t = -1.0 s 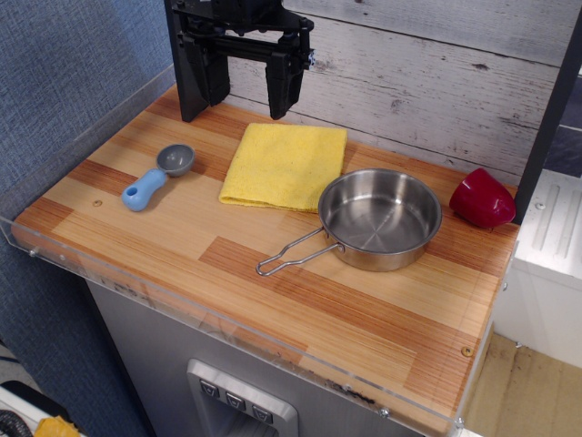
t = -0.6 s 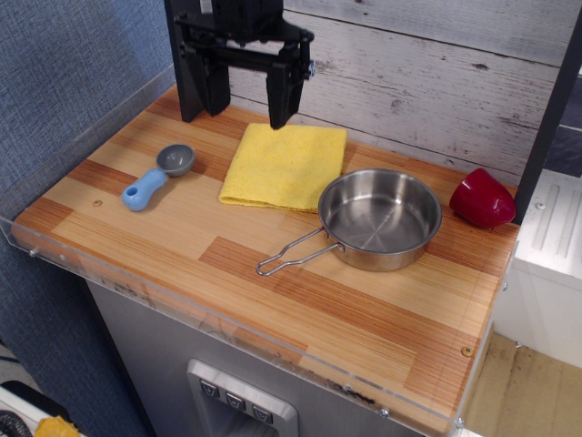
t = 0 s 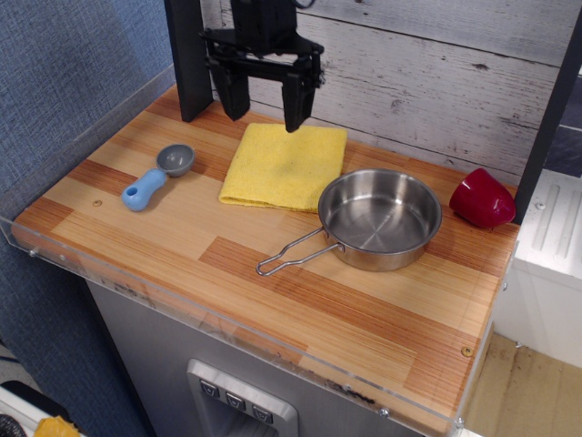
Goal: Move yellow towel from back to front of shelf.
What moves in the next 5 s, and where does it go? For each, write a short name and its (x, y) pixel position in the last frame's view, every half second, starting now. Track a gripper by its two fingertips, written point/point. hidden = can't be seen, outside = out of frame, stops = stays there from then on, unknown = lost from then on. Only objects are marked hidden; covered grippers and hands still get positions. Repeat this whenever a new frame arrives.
yellow towel: (285, 167) (285, 167) (285, 167) (286, 165) (290, 156) (291, 156) (274, 211) (253, 247) (241, 269) stops
steel pan with wire handle: (374, 221) (374, 221) (374, 221) (374, 221) (374, 221) (374, 221) (384, 234) stops
black robot gripper: (235, 119)/(291, 131) (260, 118)/(313, 138) (260, 138)/(312, 159) (242, 148)/(294, 165) (248, 164)/(296, 178) (248, 162)/(295, 179) (230, 214)/(278, 236) (197, 252)/(248, 277) (175, 254)/(230, 277) (184, 152)/(248, 166) (213, 118)/(275, 132)

